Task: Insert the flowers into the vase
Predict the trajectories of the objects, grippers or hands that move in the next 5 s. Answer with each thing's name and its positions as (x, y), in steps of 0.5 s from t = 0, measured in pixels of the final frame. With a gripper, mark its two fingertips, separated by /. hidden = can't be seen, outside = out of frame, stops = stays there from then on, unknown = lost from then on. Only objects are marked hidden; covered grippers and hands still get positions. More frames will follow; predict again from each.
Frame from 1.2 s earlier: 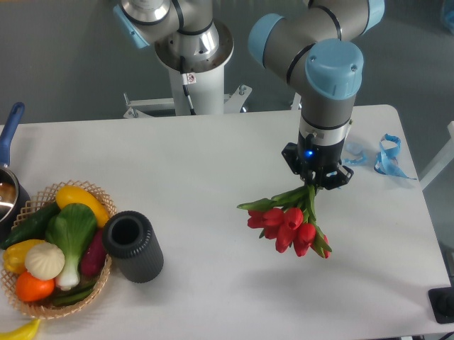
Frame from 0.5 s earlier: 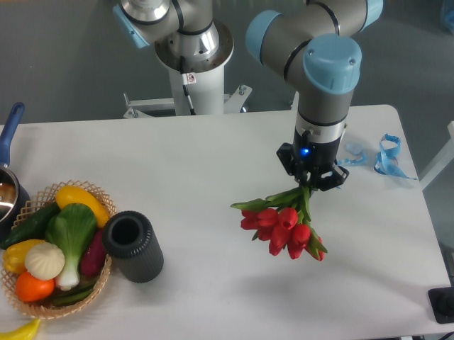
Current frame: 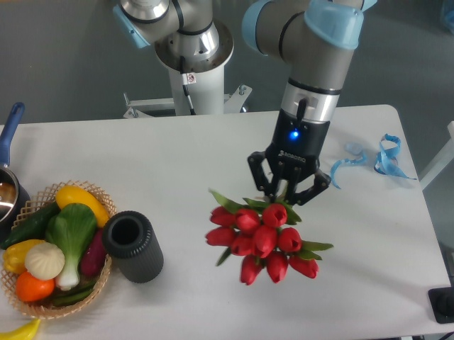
red tulip bouquet: (266, 234) (209, 211) (153, 191) (106, 185) (71, 181) (48, 180) (50, 188) (65, 200) (92, 212) (118, 222) (116, 225)
gripper: (276, 218)/(276, 218) (216, 216)/(216, 216) (160, 208)/(160, 208) (122, 207)/(122, 207) (94, 202)/(93, 202) (65, 203)/(65, 201) (71, 212)/(70, 210) (81, 220)/(79, 216) (105, 237)/(102, 231) (133, 241)/(121, 220) (155, 241)/(130, 203)

